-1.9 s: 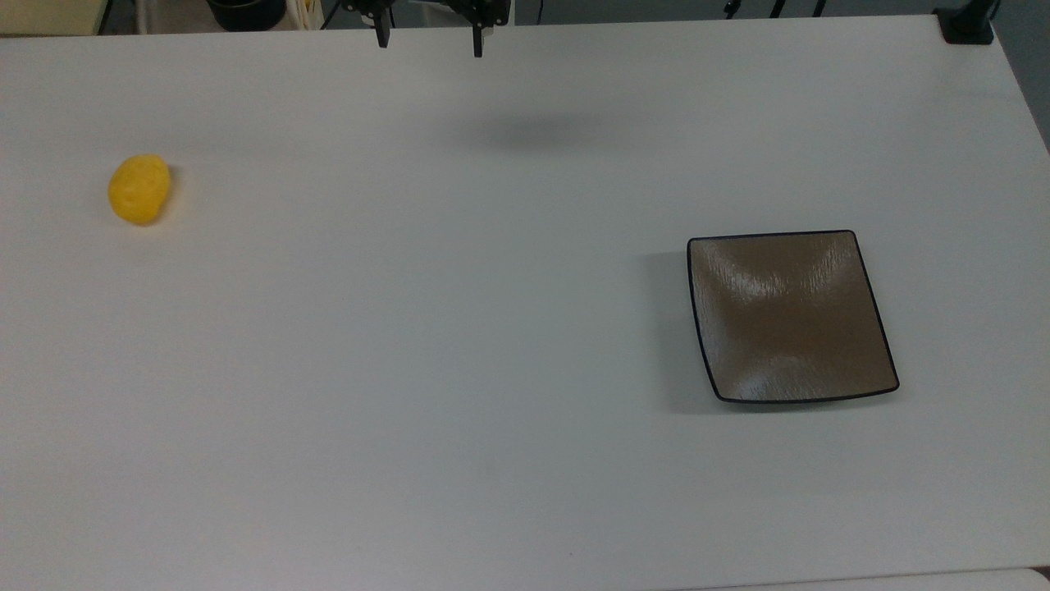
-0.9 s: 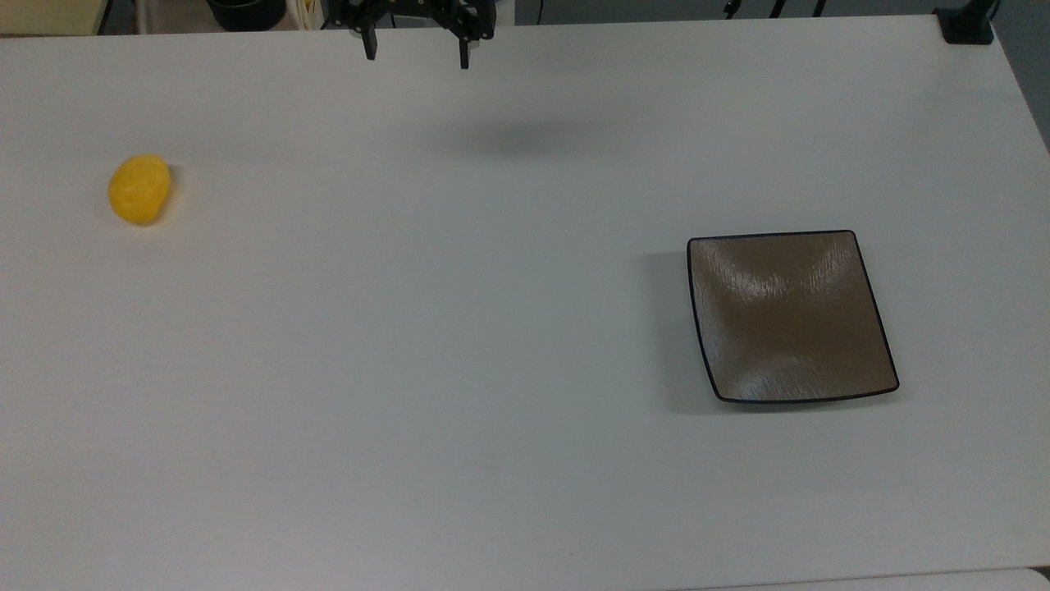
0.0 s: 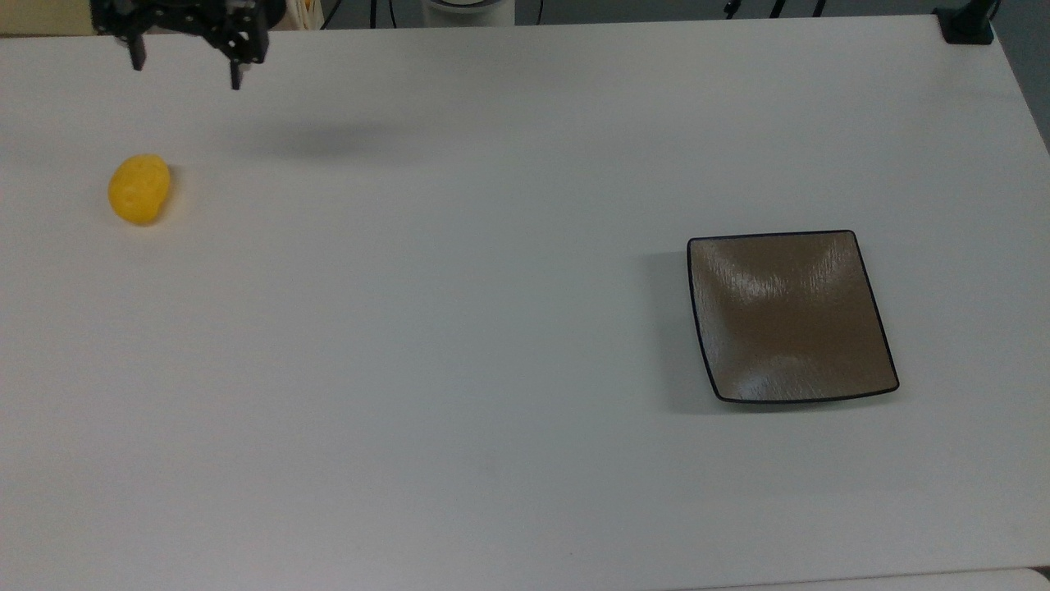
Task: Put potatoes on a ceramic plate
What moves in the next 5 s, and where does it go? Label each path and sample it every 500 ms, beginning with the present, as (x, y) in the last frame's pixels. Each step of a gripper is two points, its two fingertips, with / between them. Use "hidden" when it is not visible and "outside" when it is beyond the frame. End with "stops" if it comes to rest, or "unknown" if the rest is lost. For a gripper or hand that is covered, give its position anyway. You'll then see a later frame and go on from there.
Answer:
gripper: (133, 65)/(223, 85) (55, 67)/(145, 91) (6, 65)/(94, 92) outside/(82, 129) (18, 136)/(99, 157) (47, 160)/(126, 176) (74, 169)/(151, 183) (89, 170)/(164, 183) (103, 177)/(163, 186) stops

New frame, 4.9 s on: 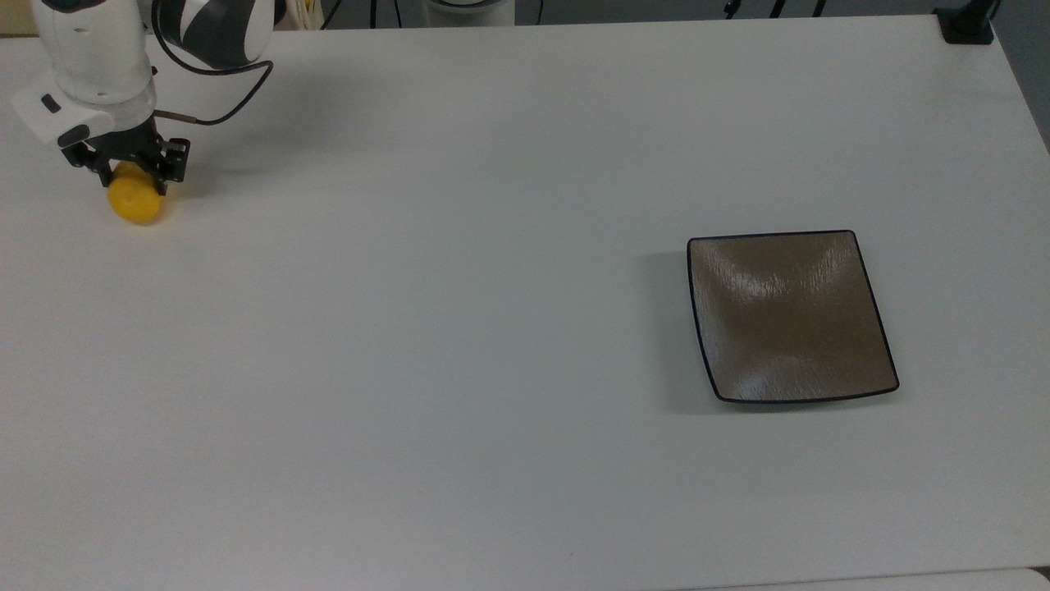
yellow potato: (138, 190) (147, 194) (267, 193) (431, 186) (605, 178) (716, 181) (775, 227) (788, 292) (790, 315) stops
gripper: (108, 180)/(158, 188) (119, 182)/(169, 193) (210, 162)/(259, 173) (399, 183)/(450, 194) (577, 169)/(631, 175) (694, 174)/(751, 174) (751, 231)/(808, 232) (754, 286)/(815, 289) (748, 283)/(829, 286) (721, 266)/(803, 267) (619, 202)/(695, 200)

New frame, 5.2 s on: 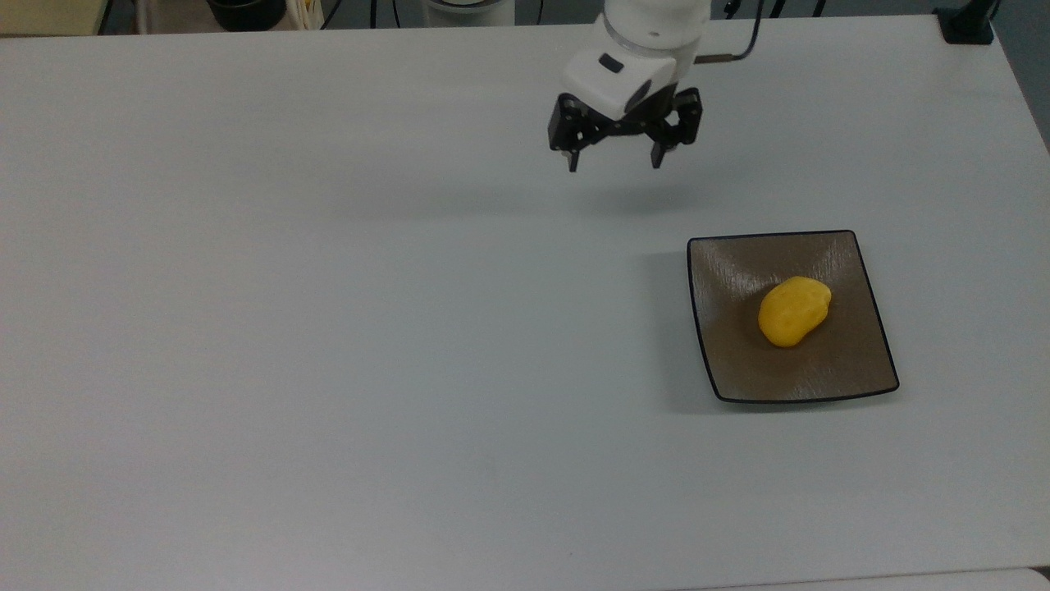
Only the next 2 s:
gripper: (578, 166)/(653, 163) (457, 67)/(542, 72) (394, 66)/(477, 73) (386, 87)/(468, 93) (380, 85)/(463, 91)

